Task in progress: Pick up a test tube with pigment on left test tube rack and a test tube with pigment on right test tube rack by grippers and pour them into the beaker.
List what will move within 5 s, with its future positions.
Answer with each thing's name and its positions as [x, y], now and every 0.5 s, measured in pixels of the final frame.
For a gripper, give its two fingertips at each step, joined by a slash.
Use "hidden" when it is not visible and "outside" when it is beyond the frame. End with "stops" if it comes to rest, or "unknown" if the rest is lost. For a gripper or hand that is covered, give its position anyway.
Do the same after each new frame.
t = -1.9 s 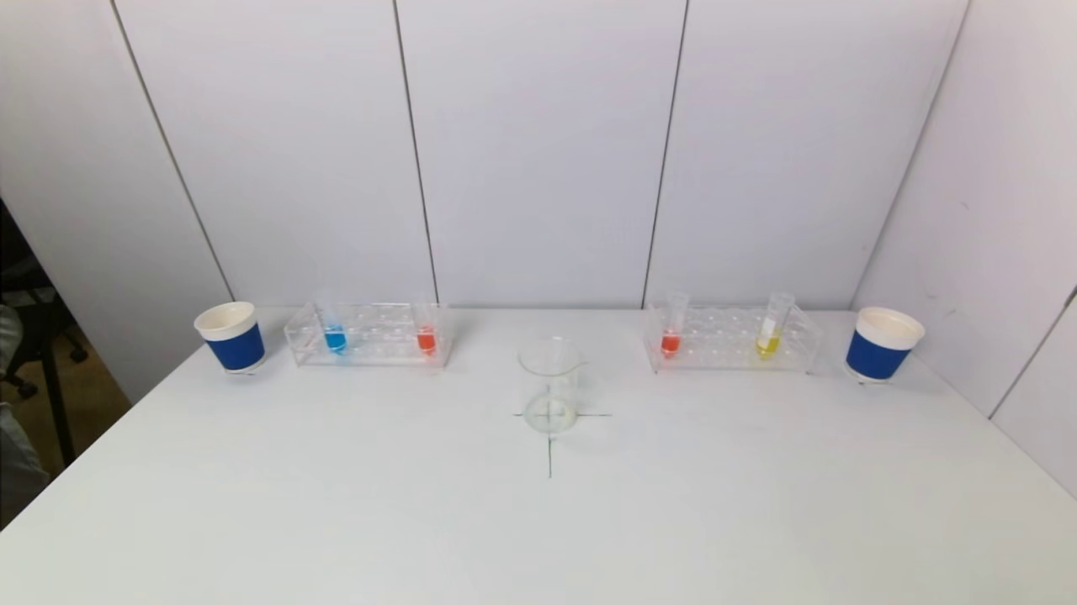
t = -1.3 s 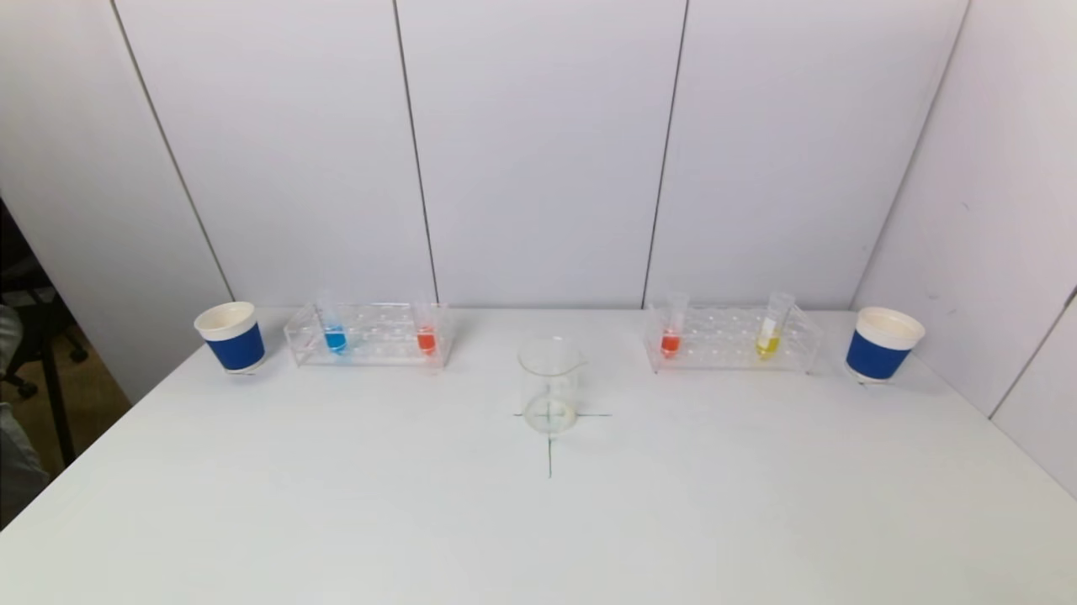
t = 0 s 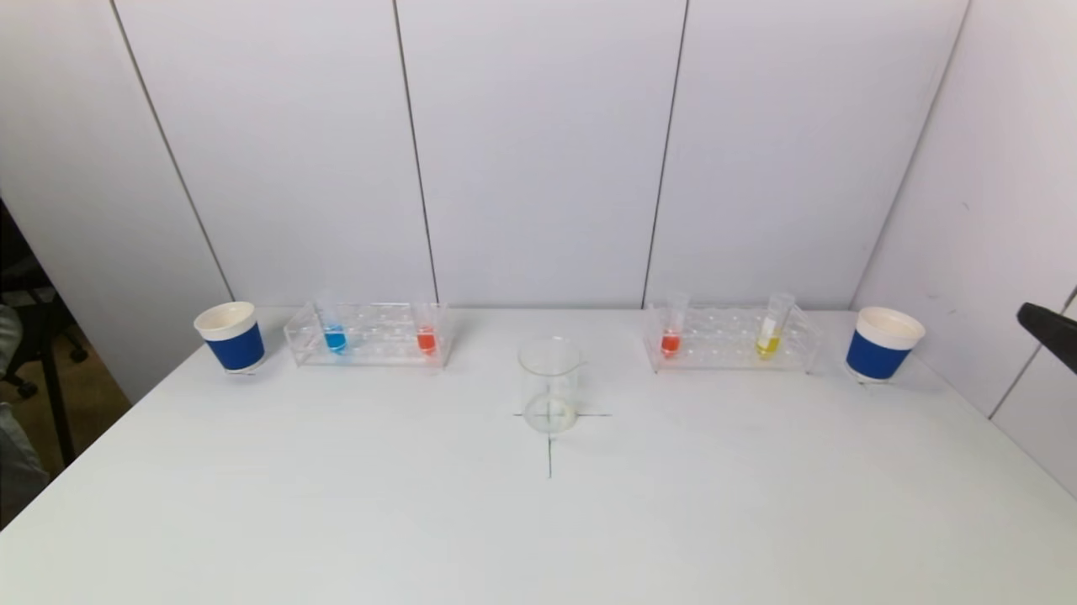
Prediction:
robot's right gripper: [1040, 296]/outside [891, 274]/[991, 276] [830, 289]/[918, 293] [795, 324]/[875, 328] [780, 338]/[856, 343] [776, 320]/[851, 329] [772, 318]/[845, 327] [769, 316]/[840, 325] [767, 314]/[838, 322] [764, 306]/[834, 314] [758, 305]/[827, 313]

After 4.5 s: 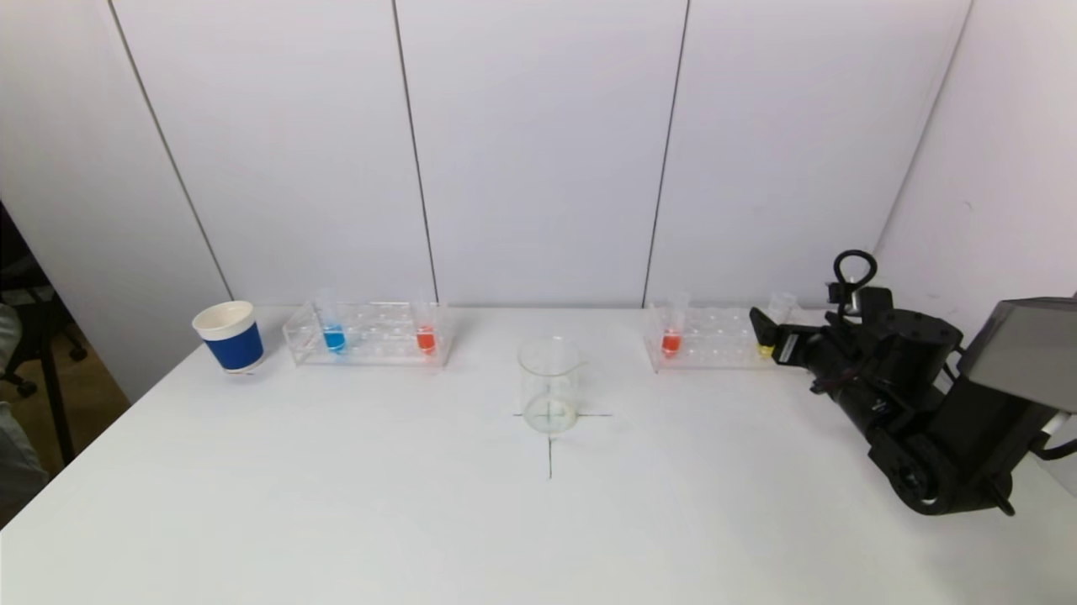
robot's right gripper: [764, 306]/[834, 314] [759, 305]/[828, 313] [760, 301]/[828, 310] [760, 297]/[827, 306] [756, 298]/[823, 306] [754, 301]/[820, 309] [752, 301]/[818, 308] [751, 299]/[816, 306] [750, 297]/[815, 304] [752, 298]/[813, 304] [773, 300]/[791, 302]

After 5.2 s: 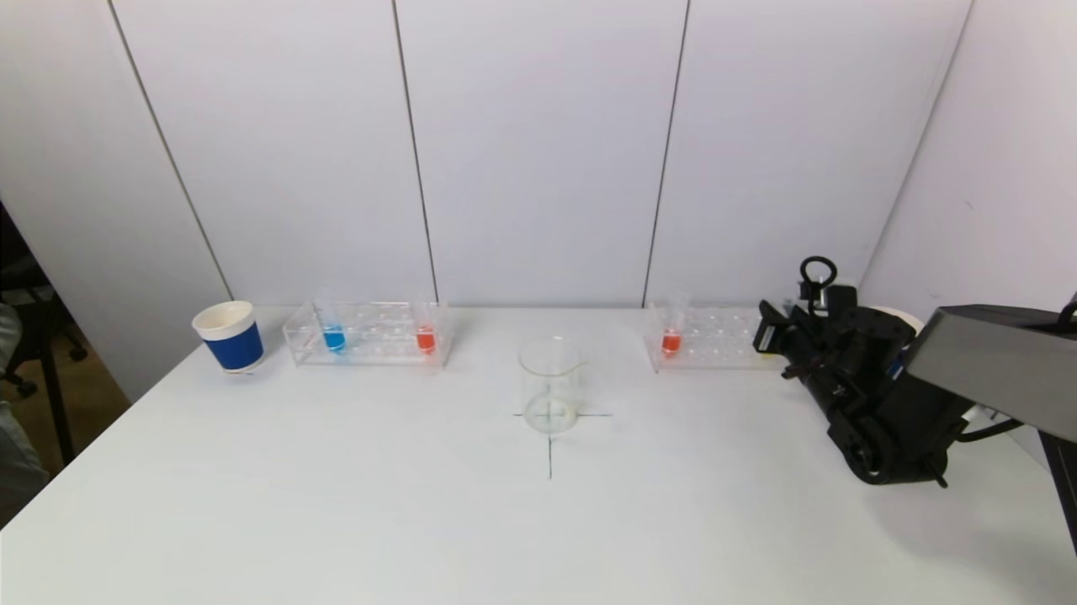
test tube with yellow pigment: [776, 326] [776, 326] [783, 311] [800, 289] [803, 236] [806, 182] [772, 142] [741, 144] [707, 159] [670, 178] [642, 198]
robot's right gripper: [774, 300]/[791, 302] [775, 300]/[791, 302] [784, 285]/[801, 286] [799, 264]/[817, 266] [810, 222]/[830, 223] [804, 146]/[825, 146] [761, 94]/[783, 89] [723, 122]/[742, 110] [686, 129]/[703, 113] [640, 160]/[653, 142] [617, 187]/[626, 166]

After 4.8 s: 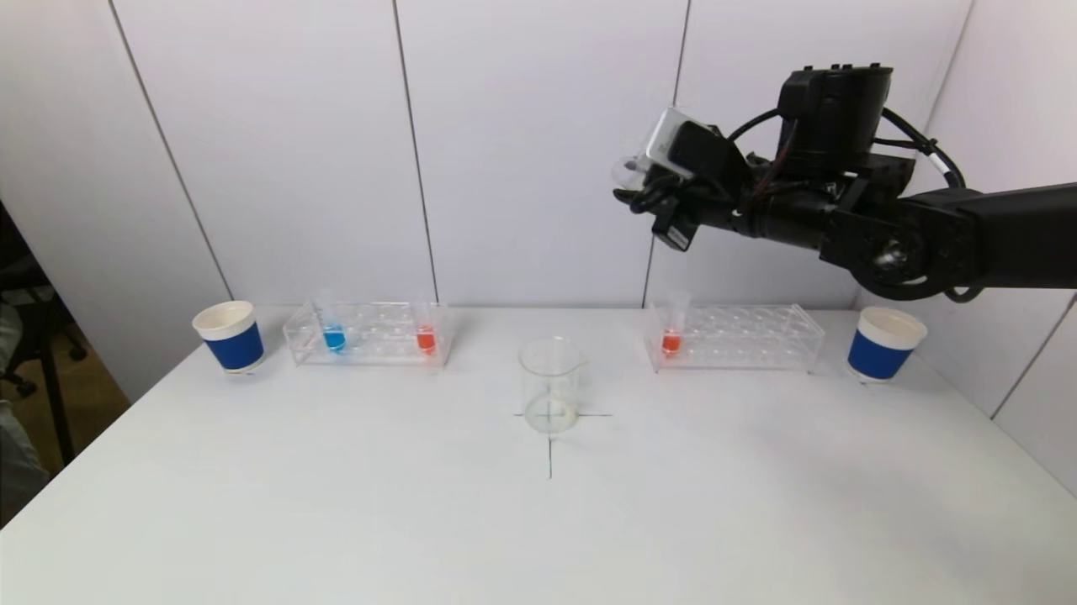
test tube with yellow pigment: [648, 192] [631, 209] [610, 229] [600, 244] [595, 261] [590, 275] [588, 285] [585, 290] [581, 298] stops
robot's right gripper: [624, 177]/[634, 157] [605, 198]/[613, 176] [585, 222]/[591, 201] [575, 237]/[579, 216] [570, 255]/[573, 234] [565, 275]/[568, 255] [564, 285]/[565, 265] [561, 290]/[563, 270] [558, 302]/[559, 283] stops

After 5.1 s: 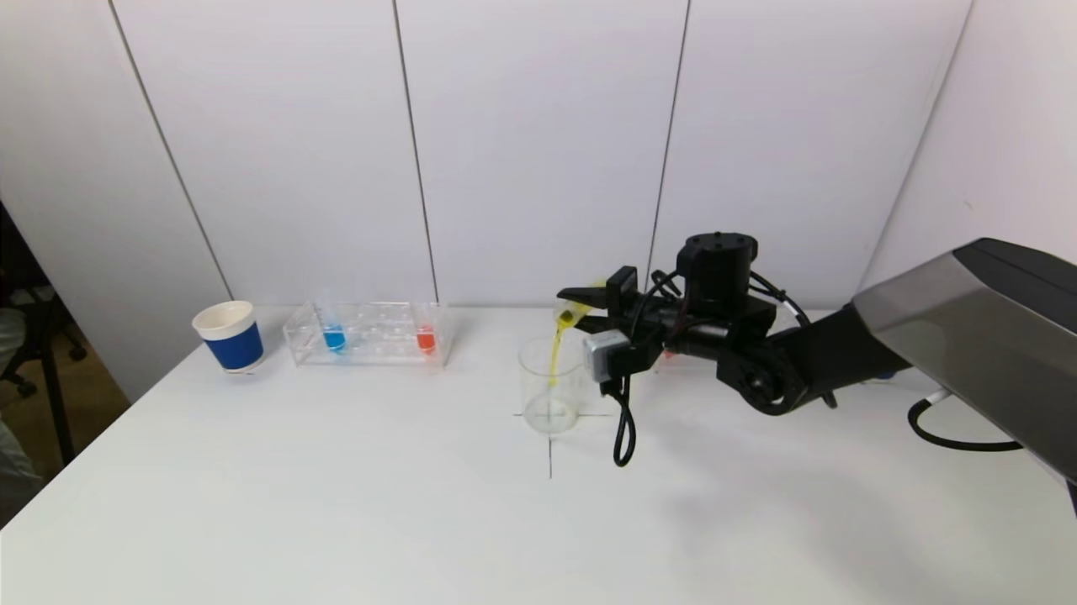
test tube with yellow pigment: [582, 302] [579, 302] [579, 302] [579, 300] [576, 302] [570, 289] [563, 271] [589, 220] [616, 202] [667, 179] [728, 161]
robot's right gripper: [565, 305]/[564, 288] [564, 304]/[561, 287] [564, 304]/[560, 287] [565, 300]/[561, 284] [561, 305]/[555, 290] [555, 306]/[549, 290] [542, 263]/[545, 242] [573, 203]/[586, 185] [601, 173]/[621, 162] [642, 147]/[664, 144] [729, 120]/[752, 120]

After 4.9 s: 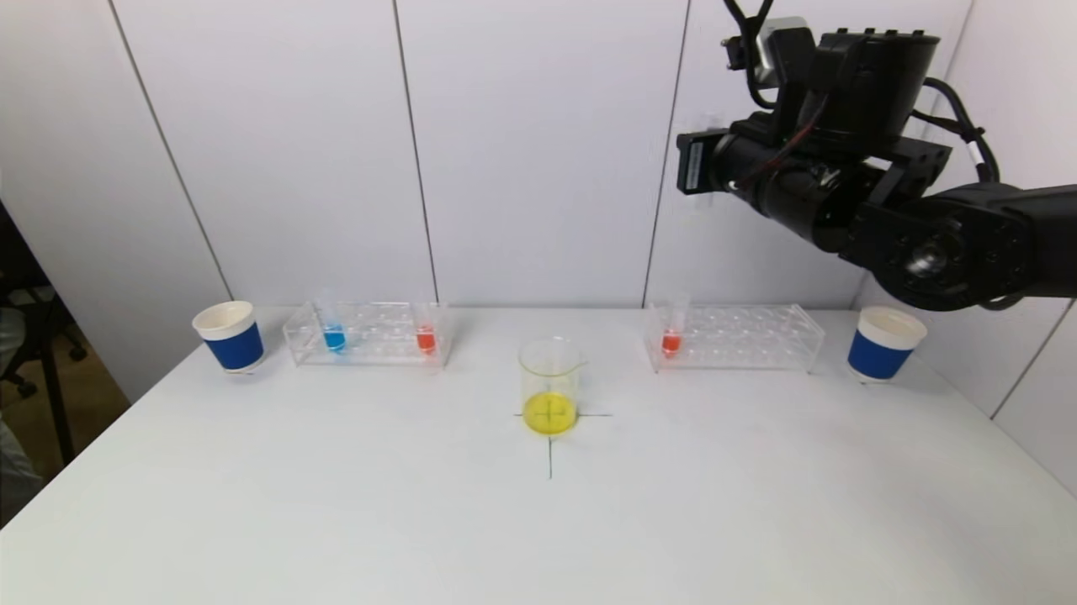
test tube with yellow pigment: [707, 161] [788, 159] [869, 156] [921, 178] [931, 210] [926, 244] [920, 275] [909, 295] [900, 311] stops
robot's right gripper: [703, 126]/[726, 125] [809, 108]/[833, 109] [883, 113]/[907, 115] [931, 141]/[955, 144] [929, 176]/[952, 179] [925, 220]/[946, 224] [920, 248]/[940, 252] [907, 270]/[927, 274] [899, 282]/[918, 286] stops

